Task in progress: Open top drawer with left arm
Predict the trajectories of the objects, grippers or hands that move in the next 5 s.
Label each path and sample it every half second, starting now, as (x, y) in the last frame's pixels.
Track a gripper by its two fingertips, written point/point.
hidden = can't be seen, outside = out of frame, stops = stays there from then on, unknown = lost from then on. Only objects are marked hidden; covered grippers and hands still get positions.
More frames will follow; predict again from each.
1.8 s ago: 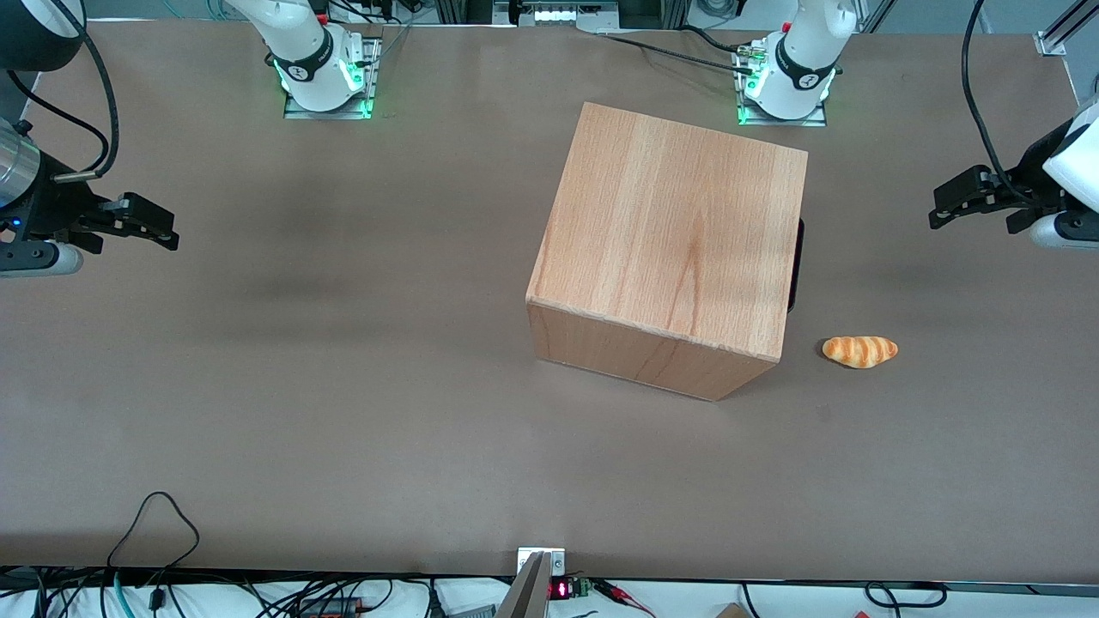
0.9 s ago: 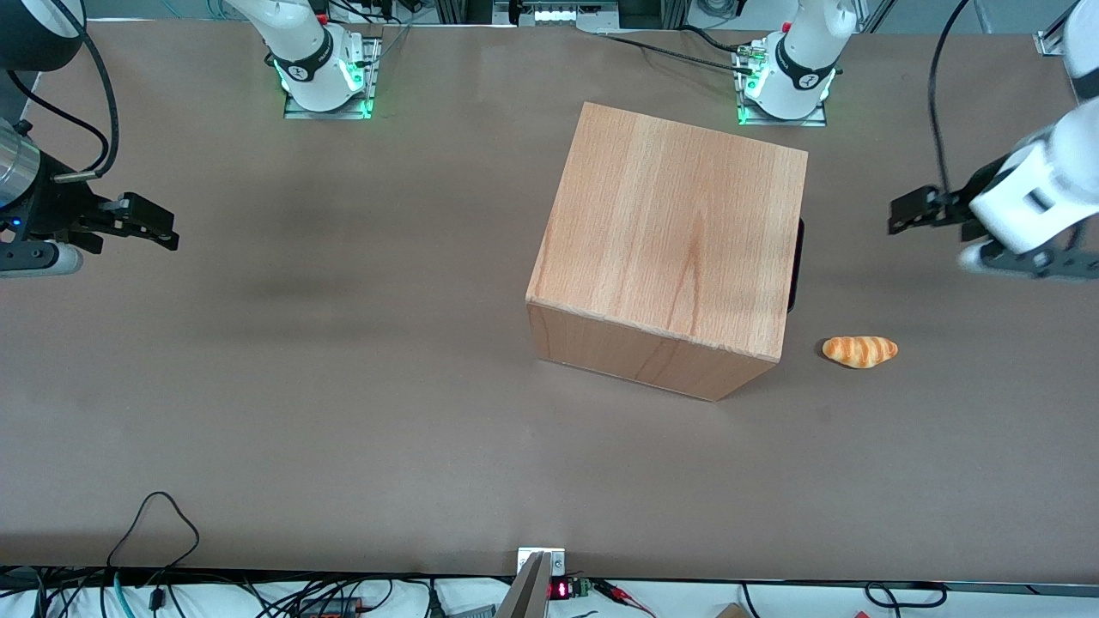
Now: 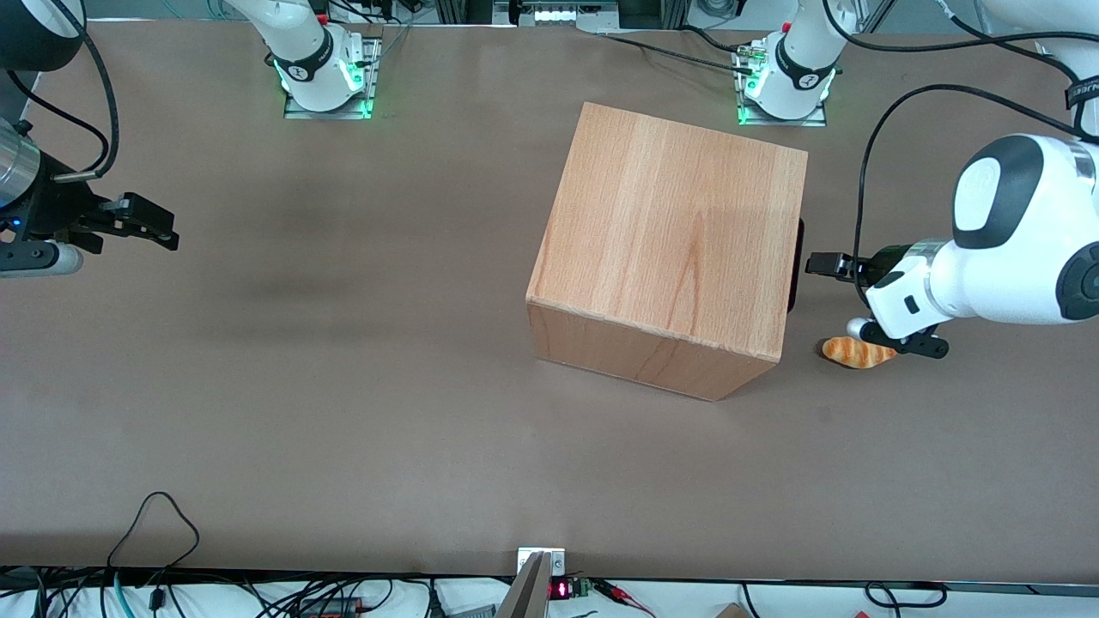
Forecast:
wooden top drawer with black handle: (714, 268) (714, 268) (714, 268) (714, 268) (716, 268) (726, 269) (779, 280) (814, 287) (835, 291) (846, 293) (855, 294)
gripper: (810, 266)/(860, 279) (801, 268)/(849, 284) (793, 267)/(837, 286) (788, 270)/(831, 289) (784, 280)/(826, 299) (793, 285)/(836, 303) (856, 303)/(899, 314) (877, 309)/(920, 318) (904, 317)/(948, 323) (910, 319)/(952, 324) (922, 322)/(965, 326)

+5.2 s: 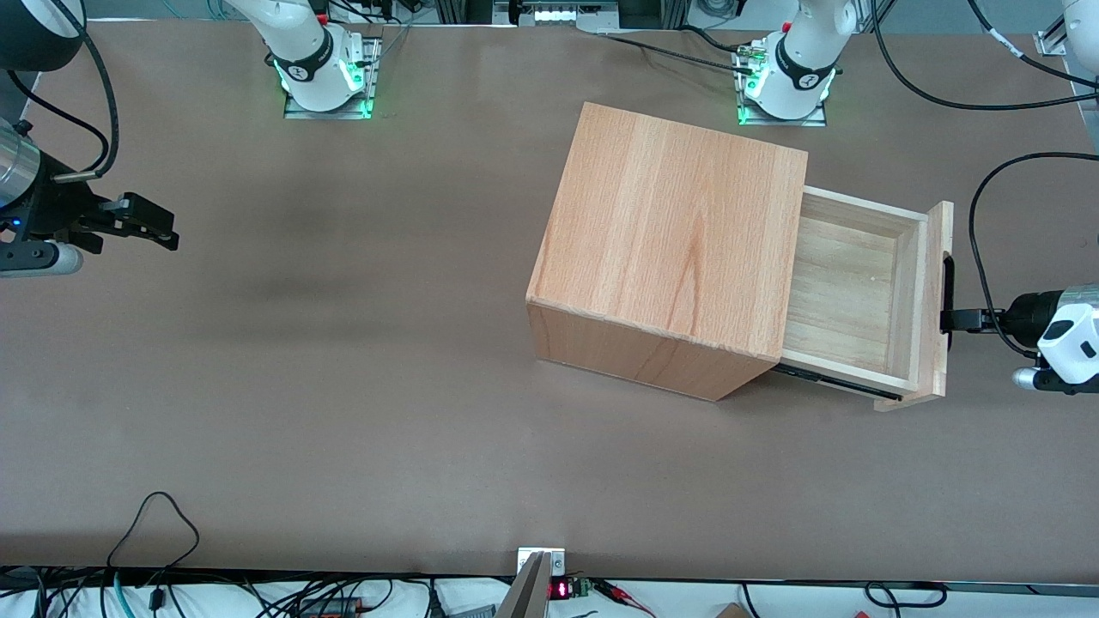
gripper: (928, 323)/(970, 326) (928, 325)/(971, 328) (933, 329)/(976, 333) (944, 322)/(989, 327) (972, 305)/(1021, 312) (983, 275)/(1040, 282) (938, 244)/(1004, 250) (936, 234)/(1005, 240) (925, 223)/(992, 227) (924, 222)/(991, 225) (912, 221)/(978, 224)

